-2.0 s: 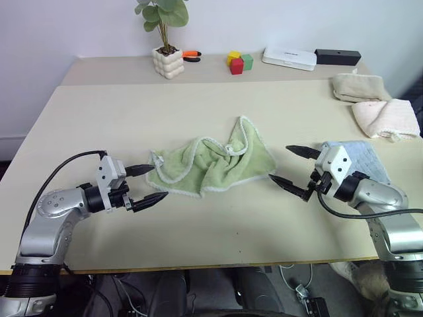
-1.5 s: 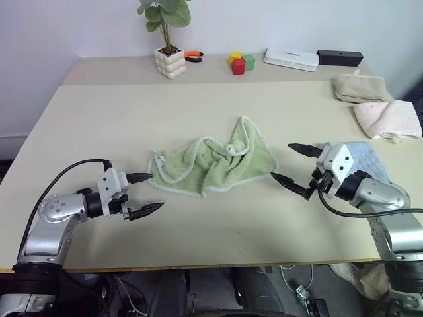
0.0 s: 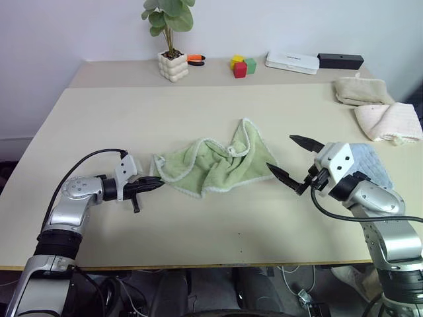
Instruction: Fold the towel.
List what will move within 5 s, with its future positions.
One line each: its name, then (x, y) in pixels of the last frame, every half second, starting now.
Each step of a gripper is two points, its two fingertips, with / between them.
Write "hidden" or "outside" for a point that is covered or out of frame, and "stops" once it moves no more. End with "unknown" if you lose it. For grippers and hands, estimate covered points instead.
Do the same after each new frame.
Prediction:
green towel: (217, 165) (215, 162) (213, 163) (212, 157) (214, 148) (211, 83) (211, 112) (208, 150) (211, 169) (212, 167) (209, 163)
left gripper: (161, 178)/(165, 183) (154, 164)/(159, 168) (154, 164)/(159, 168) (149, 151)/(153, 154) (143, 134)/(147, 137) (127, 55)/(131, 57) (134, 102)/(137, 105) (126, 168)/(129, 173) (120, 190)/(124, 195) (129, 158)/(133, 163) (135, 152)/(139, 155)
right gripper: (289, 136)/(266, 162) (275, 158)/(270, 188) (265, 154)/(258, 182) (270, 142)/(266, 160) (281, 127)/(281, 135) (298, 43)/(297, 47) (287, 111)/(287, 116) (288, 171)/(288, 177) (297, 196)/(297, 202) (293, 172)/(293, 177) (282, 149)/(282, 154)

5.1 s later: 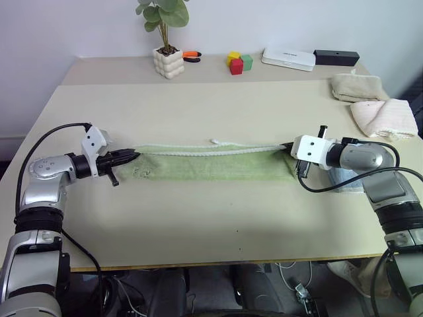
left gripper: (136, 151)/(140, 154) (138, 143)/(151, 157) (128, 129)/(146, 145) (137, 129)/(145, 134) (152, 121)/(158, 123) (146, 131)/(160, 136) (143, 135)/(163, 147) (154, 128)/(170, 150) (159, 132)/(173, 154) (157, 130)/(173, 152) (154, 131)/(171, 152)
right gripper: (280, 145)/(280, 149) (277, 140)/(274, 157) (286, 112)/(277, 141) (274, 126)/(271, 139) (272, 117)/(264, 119) (298, 131)/(279, 134) (316, 153)/(292, 152) (298, 182)/(290, 168) (289, 172)/(284, 163) (292, 157)/(290, 156) (269, 151)/(267, 154)

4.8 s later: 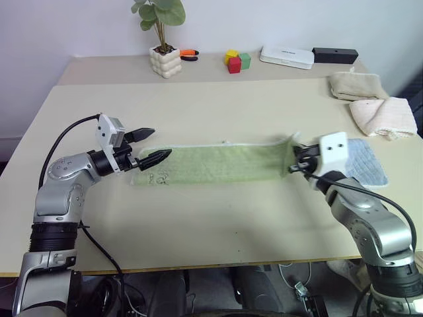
green towel: (217, 162) (204, 162) (202, 162) (202, 162) (202, 163) (202, 163) (205, 163) (214, 161) (234, 156) (240, 160) (240, 161)
left gripper: (155, 130)/(172, 150) (153, 133)/(170, 154) (152, 135)/(169, 156) (155, 138)/(172, 158) (160, 164)/(175, 167) (154, 179)/(162, 176) (150, 174)/(154, 164) (167, 165)/(169, 161) (234, 151)/(237, 152) (260, 164)/(265, 169) (252, 148)/(268, 162)
right gripper: (295, 146)/(293, 149) (230, 158)/(228, 163) (211, 145)/(196, 168) (225, 145)/(220, 152) (236, 136)/(224, 146) (252, 128)/(238, 153) (258, 125)/(242, 152) (278, 125)/(259, 151) (316, 133)/(294, 157) (326, 133)/(302, 157) (324, 113)/(296, 135)

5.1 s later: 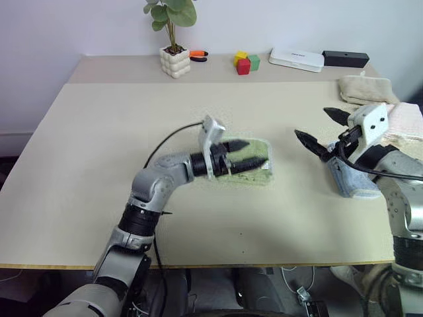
green towel: (240, 161) (241, 162) (237, 162) (236, 163) (235, 163) (231, 161) (227, 158) (228, 158) (229, 159) (234, 160) (201, 151)
left gripper: (249, 143)/(268, 159) (230, 112)/(233, 114) (229, 145)/(233, 146) (210, 142)/(220, 148) (187, 142)/(200, 160) (180, 147)/(193, 168) (181, 143)/(195, 163) (176, 142)/(191, 154) (183, 146)/(198, 150) (208, 155)/(216, 150) (184, 156)/(186, 153)
right gripper: (323, 108)/(294, 130) (270, 121)/(267, 124) (260, 151)/(256, 153) (272, 150)/(257, 153) (272, 155)/(252, 156) (257, 162)/(243, 160) (243, 163)/(238, 160) (250, 165)/(234, 160) (276, 135)/(253, 149) (297, 121)/(273, 150) (295, 126)/(276, 159)

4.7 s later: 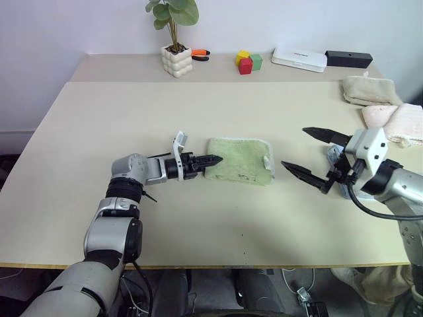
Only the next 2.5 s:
green towel: (239, 160) (175, 145) (110, 130) (100, 140) (107, 139) (107, 139)
left gripper: (219, 160)/(223, 158) (160, 153)/(161, 150) (100, 145)/(99, 141) (114, 157)/(118, 149) (157, 147)/(171, 142) (175, 137)/(198, 148)
right gripper: (302, 129)/(281, 161) (291, 125)/(272, 157) (280, 121)/(263, 153) (275, 120)/(259, 153) (285, 122)/(270, 153) (301, 124)/(284, 153)

